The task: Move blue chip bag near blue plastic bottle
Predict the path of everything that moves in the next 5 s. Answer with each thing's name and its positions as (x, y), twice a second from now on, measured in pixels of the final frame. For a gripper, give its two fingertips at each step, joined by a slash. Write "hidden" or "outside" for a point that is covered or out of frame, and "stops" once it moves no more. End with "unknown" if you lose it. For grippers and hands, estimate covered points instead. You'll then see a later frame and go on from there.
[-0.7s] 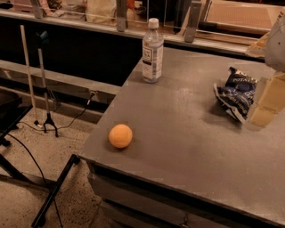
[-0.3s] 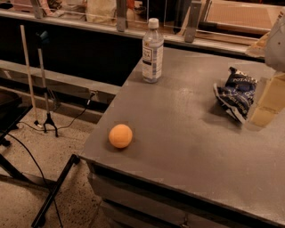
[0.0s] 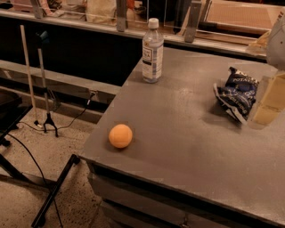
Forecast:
blue chip bag: (240, 94) (240, 94) (240, 94) (240, 94) (240, 94) (239, 93) (236, 88) (239, 90) (242, 84) (242, 75) (237, 65)
robot gripper: (247, 50)/(254, 126) (250, 42)/(265, 115) (247, 41)/(267, 109) (242, 47)/(266, 108) (236, 58)/(266, 115) (236, 71)/(252, 104) (240, 83)/(244, 93) (240, 85)/(243, 92) (244, 79)/(246, 85) (247, 70)/(249, 76) (246, 61)/(248, 67)

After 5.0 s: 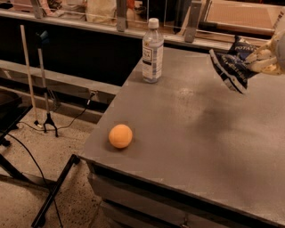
blue chip bag: (237, 65) (223, 69) (208, 72) (198, 75) (195, 76) (184, 77) (178, 76) (176, 75) (177, 81) (179, 85) (179, 85)
robot gripper: (246, 61)/(248, 67) (230, 64)/(233, 70) (215, 68)/(218, 74) (204, 70)/(208, 76) (200, 71)/(204, 77) (189, 71)/(193, 77) (183, 69)/(186, 75) (180, 68)/(183, 73) (171, 58)/(196, 82) (164, 46)/(213, 92) (172, 43)/(221, 93)

